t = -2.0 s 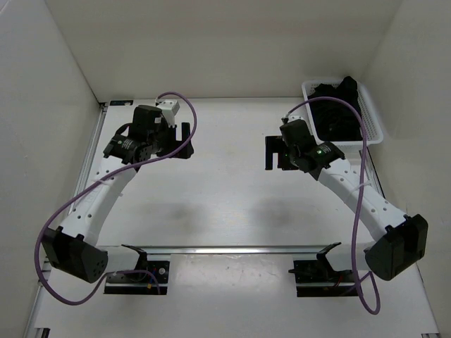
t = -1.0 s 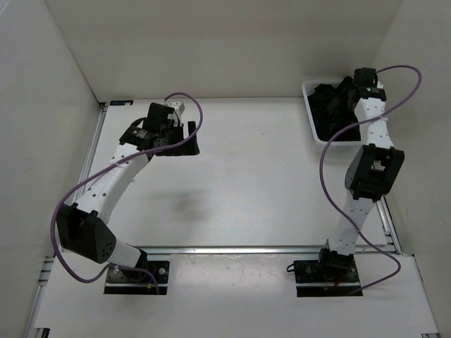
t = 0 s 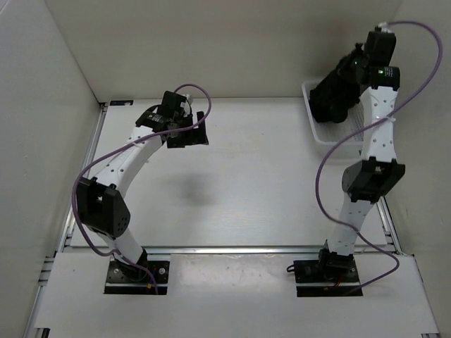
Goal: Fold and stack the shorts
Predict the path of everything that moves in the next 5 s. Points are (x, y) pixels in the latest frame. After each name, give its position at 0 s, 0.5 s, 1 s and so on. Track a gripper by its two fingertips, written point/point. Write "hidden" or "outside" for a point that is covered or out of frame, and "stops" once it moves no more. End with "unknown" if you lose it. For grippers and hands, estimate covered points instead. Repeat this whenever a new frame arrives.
black shorts: (337, 89) (273, 103) (241, 162) (238, 170) (238, 170) (232, 163) (229, 142) (243, 180) stops
robot's left gripper: (185, 145)/(206, 142) (133, 138)/(153, 125) (139, 145)/(160, 134) (183, 198)/(204, 193) (202, 208)/(204, 208) (183, 155)/(183, 155) (152, 127)/(152, 127) (146, 137)/(166, 127) (178, 200)/(198, 191) (203, 210)/(203, 210) (192, 180)/(192, 180)
robot's right gripper: (338, 70)/(339, 71) (279, 51)/(281, 51) (267, 115)/(289, 121) (280, 166)/(297, 171) (275, 166)/(287, 170) (276, 132)/(276, 132) (291, 124)/(291, 124) (274, 137)/(296, 142) (285, 171)/(302, 176) (290, 176)/(304, 184) (283, 171)/(295, 181)

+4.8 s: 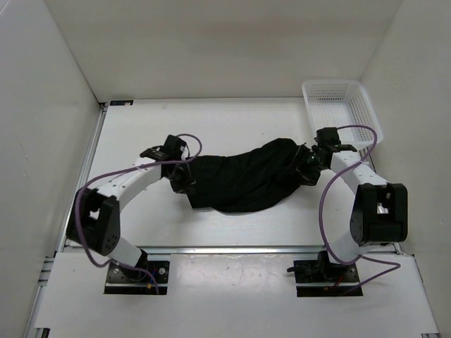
black shorts: (244, 179) (244, 179) (245, 179) (244, 177) (242, 173) (233, 142) (231, 153) (231, 167) (231, 167) (231, 165) (232, 162)
robot's left gripper: (196, 193)/(196, 193) (191, 174)/(193, 173) (189, 213)/(209, 208) (203, 211)/(203, 211) (174, 159)/(174, 159) (158, 103)/(158, 103) (159, 149)/(166, 144) (157, 181)/(174, 170) (164, 202)/(177, 193) (173, 190)/(173, 190) (165, 170)/(165, 170)
robot's right gripper: (284, 173)/(297, 182) (279, 170)/(289, 184) (280, 173)/(288, 185) (284, 176)/(288, 181) (290, 166)/(290, 166) (285, 113)/(285, 113) (286, 176)/(300, 183) (280, 149)/(297, 156) (263, 158)/(278, 161) (267, 160)/(267, 160) (267, 151)/(267, 151)

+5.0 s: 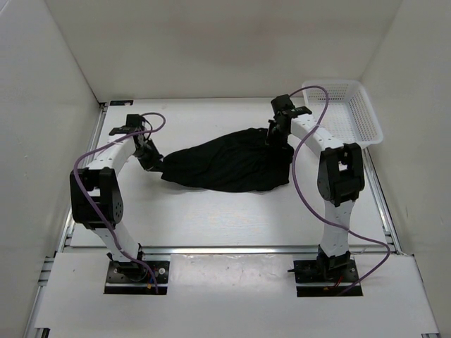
black shorts: (233, 162) (233, 156) (227, 131) (234, 152) (240, 173) (240, 173) (237, 160) (229, 131) (226, 129) (239, 178) (239, 178)
robot's left gripper: (165, 170)/(165, 170) (159, 156)/(159, 156) (138, 84)/(138, 84) (154, 198)/(171, 184) (159, 208)/(176, 194) (170, 217)/(184, 205) (182, 203)/(182, 203) (150, 79)/(150, 79) (149, 146)/(150, 145) (148, 167)/(157, 160) (194, 132)/(206, 127)
robot's right gripper: (267, 151)/(267, 151) (267, 144)/(267, 144) (286, 69)/(286, 69) (293, 177)/(313, 185) (283, 203)/(298, 219) (286, 200)/(294, 215) (292, 203)/(292, 203) (292, 86)/(292, 86) (294, 147)/(295, 147) (305, 177)/(312, 181) (295, 158)/(304, 162)

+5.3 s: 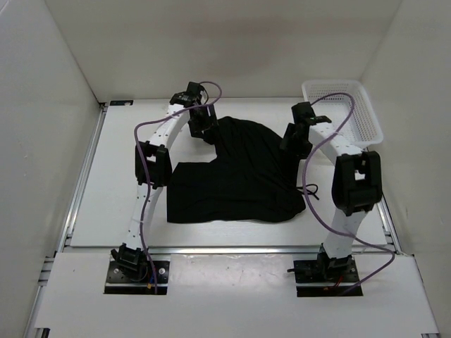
black shorts: (239, 178) (239, 178) (238, 179) (232, 182) (228, 182) stops
robot's left gripper: (205, 137)/(219, 132) (211, 135)/(217, 133) (213, 140)/(213, 140) (190, 139)/(190, 139) (172, 170)/(186, 164) (182, 146)/(195, 140) (196, 140)/(196, 140) (183, 133)/(191, 128) (190, 141)/(196, 139) (188, 142)/(197, 139) (182, 144)/(193, 141)
robot's right gripper: (284, 153)/(298, 158) (284, 154)/(299, 158) (286, 153)/(296, 156) (289, 155)/(289, 155) (284, 155)/(284, 155) stops

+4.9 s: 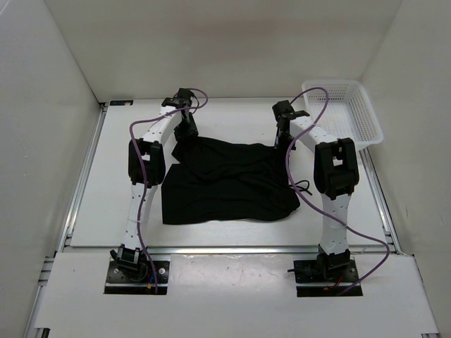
black shorts: (228, 182) (228, 182) (228, 182) (228, 182) (229, 171) (227, 168) (227, 165) stops
robot's left gripper: (183, 143)/(193, 140) (182, 141)/(188, 139) (185, 145)/(192, 142) (187, 142)/(187, 142) (174, 113)/(174, 113) (171, 102)/(171, 102) (156, 104)/(174, 95) (144, 163)/(161, 152) (162, 226)/(178, 211) (174, 220)/(176, 218) (170, 206)/(170, 206)
robot's right gripper: (283, 154)/(283, 154) (284, 154)/(284, 154) (284, 154)/(284, 154) (285, 153)/(285, 153) (290, 134)/(290, 134) (290, 133)/(290, 133) (275, 116)/(296, 120) (294, 171)/(305, 176) (280, 180)/(292, 189) (283, 186)/(286, 188) (293, 187)/(293, 187)

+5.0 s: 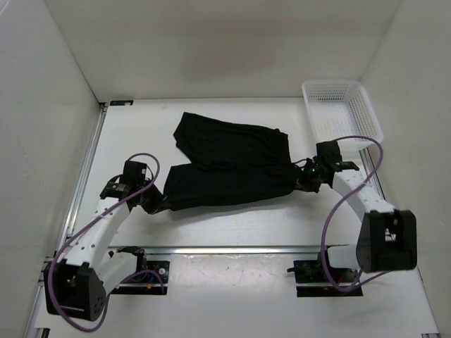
black shorts: (230, 163) (236, 163) (234, 142) (235, 144) (234, 144) (225, 151) (221, 174) (224, 192) stops
robot's left gripper: (170, 205)/(170, 205) (167, 165)/(167, 165) (170, 106)/(185, 94) (167, 142)/(183, 132) (182, 157)/(191, 152) (173, 165)/(173, 165) (162, 197)/(162, 197) (152, 193)/(167, 183) (155, 193)/(163, 188) stops
robot's right gripper: (294, 187)/(294, 187) (301, 191)/(301, 191) (285, 124)/(303, 135) (283, 157)/(302, 168) (276, 152)/(290, 163) (280, 161)/(280, 161) (280, 190)/(282, 190) (282, 193)/(303, 204) (277, 195)/(294, 204) (280, 197)/(289, 207) (289, 199)/(290, 200)

